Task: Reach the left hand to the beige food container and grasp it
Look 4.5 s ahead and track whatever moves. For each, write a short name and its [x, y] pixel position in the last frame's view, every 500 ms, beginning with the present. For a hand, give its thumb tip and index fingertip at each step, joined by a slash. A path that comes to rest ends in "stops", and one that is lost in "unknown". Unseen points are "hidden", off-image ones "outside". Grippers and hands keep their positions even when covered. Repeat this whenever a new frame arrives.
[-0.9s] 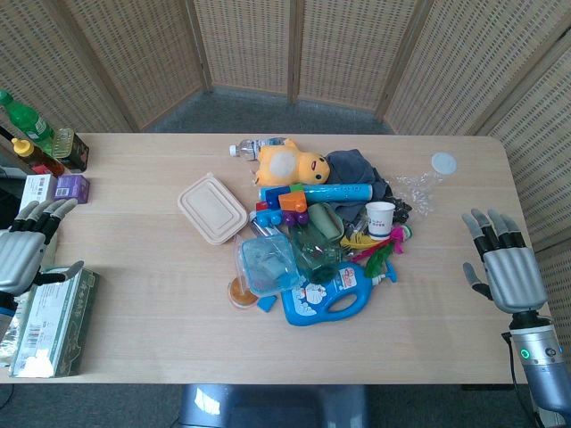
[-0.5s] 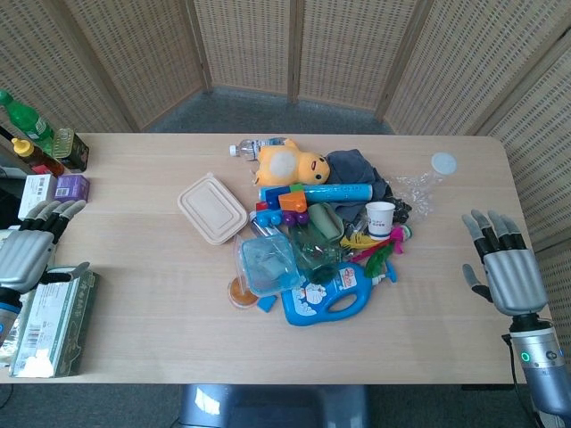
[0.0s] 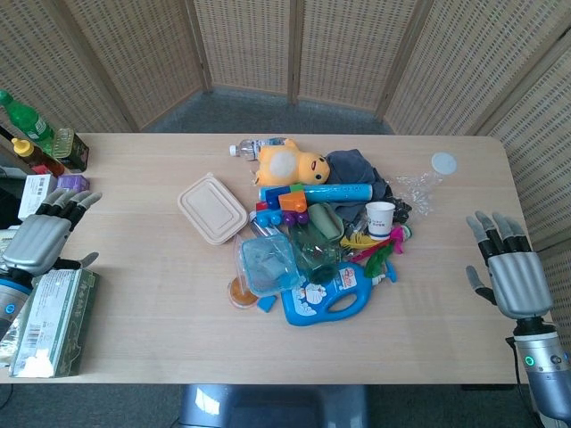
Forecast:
beige food container: [212, 209] [212, 209] [212, 209] [212, 209] [212, 209] [204, 211] [204, 211] [204, 208] [203, 190] [198, 163]
left robot hand: [97, 254]/[101, 194] [127, 244]/[142, 188] [159, 240]/[183, 190] [186, 235]/[217, 191] [203, 233]/[229, 196] [211, 236]/[237, 201] [209, 238]/[237, 203] [209, 235]/[237, 200] [209, 217]/[236, 176] [208, 193]/[235, 140]
right robot hand: [469, 267]/[468, 218] [479, 271]/[480, 220] [495, 274]/[500, 222] [518, 278]/[528, 226] [534, 282]/[547, 228] [540, 284]/[557, 230] [541, 285]/[558, 231] [540, 285]/[557, 231] [534, 283]/[551, 230] [525, 283]/[540, 230]

